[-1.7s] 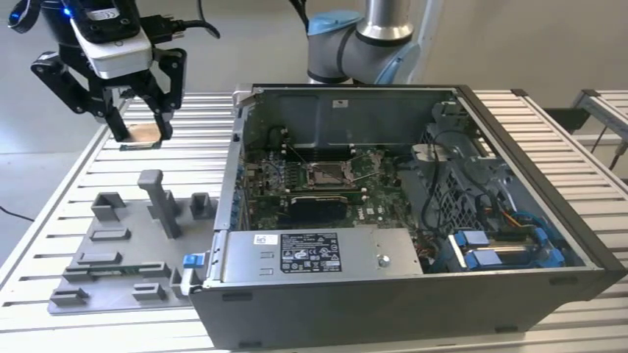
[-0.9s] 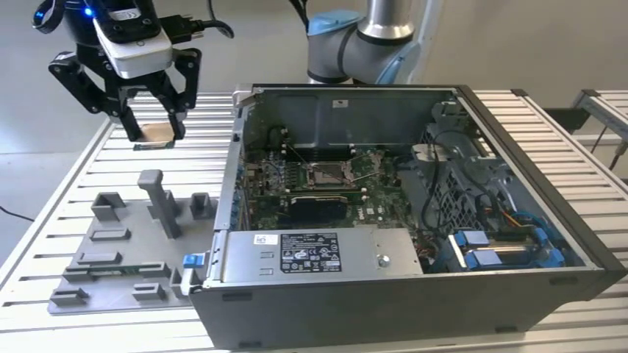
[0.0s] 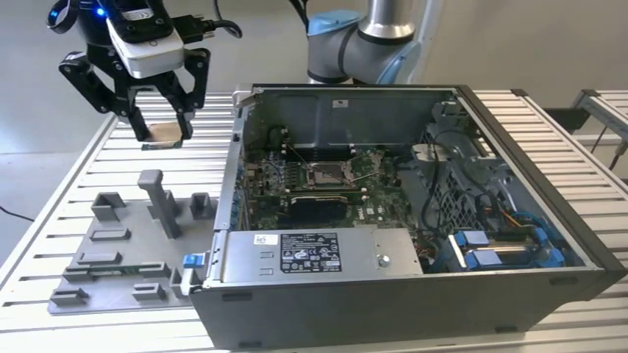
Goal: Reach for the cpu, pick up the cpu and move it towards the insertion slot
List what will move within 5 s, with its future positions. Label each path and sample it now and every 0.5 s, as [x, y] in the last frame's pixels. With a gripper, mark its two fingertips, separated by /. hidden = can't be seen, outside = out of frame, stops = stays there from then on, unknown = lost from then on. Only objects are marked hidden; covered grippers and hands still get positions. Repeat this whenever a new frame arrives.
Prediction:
square metallic cpu: [163, 135] [168, 135] [174, 134] [178, 134] [183, 134] [187, 134] [191, 134] [195, 134] [199, 133] [202, 133] [206, 133]
gripper: [173, 138]/[173, 138] [178, 138]/[178, 138] [182, 138]/[182, 138] [186, 138]/[186, 138] [191, 138]/[191, 138] [196, 138]/[196, 138] [200, 139]/[200, 139] [204, 139]/[204, 139] [207, 139]/[207, 139] [209, 139]/[209, 139] [213, 139]/[213, 139]

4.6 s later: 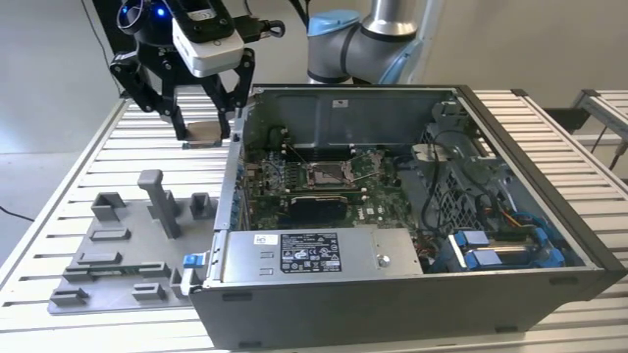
square metallic cpu: [202, 133] [206, 133] [210, 133] [215, 133] [219, 133] [224, 132] [228, 132] [234, 132] [240, 132] [243, 132] [248, 132]
gripper: [210, 139]/[210, 139] [213, 139]/[213, 139] [217, 139]/[217, 139] [221, 139]/[221, 139] [225, 139]/[225, 139] [230, 139]/[230, 139] [234, 139]/[234, 139] [240, 139]/[240, 139] [244, 139]/[244, 139] [249, 139]/[249, 139] [253, 139]/[253, 139]

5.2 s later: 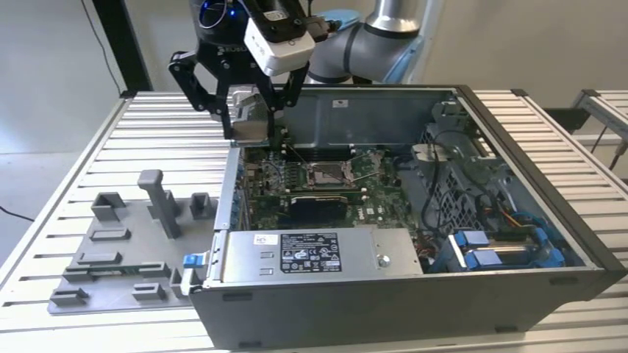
square metallic cpu: [250, 132] [255, 132] [260, 132] [265, 132] [269, 132] [273, 132] [278, 132] [282, 132] [287, 132] [291, 132] [302, 132]
gripper: [255, 139]/[255, 139] [260, 139]/[260, 139] [264, 139]/[264, 139] [268, 139]/[268, 139] [273, 139]/[273, 139] [277, 139]/[277, 139] [281, 139]/[281, 139] [285, 140]/[285, 140] [289, 140]/[289, 140] [294, 140]/[294, 140] [306, 140]/[306, 140]

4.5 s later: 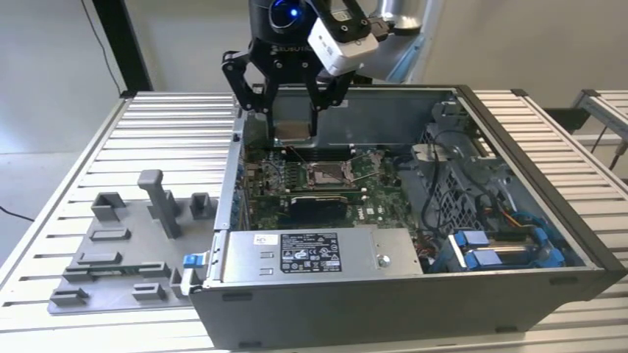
square metallic cpu: [291, 132] [302, 132] [312, 132] [321, 131] [325, 131] [329, 131] [336, 131] [338, 127] [338, 123] [338, 118] [339, 111]
gripper: [294, 140]/[294, 140] [306, 140]/[306, 140] [315, 140]/[315, 140] [323, 141]/[323, 141] [325, 141]/[325, 141] [329, 140]/[329, 140] [336, 140]/[336, 140] [338, 140]/[338, 140] [338, 135]/[338, 135] [337, 126]/[337, 126] [339, 119]/[339, 119]

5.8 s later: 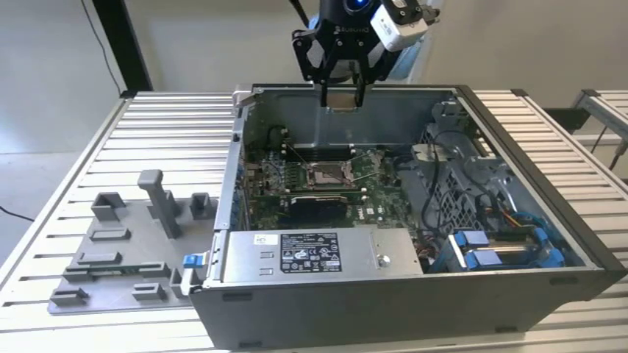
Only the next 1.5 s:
gripper: [341, 110]/[341, 110] [340, 104]/[340, 104] [340, 99]/[340, 99] [341, 96]/[341, 96]

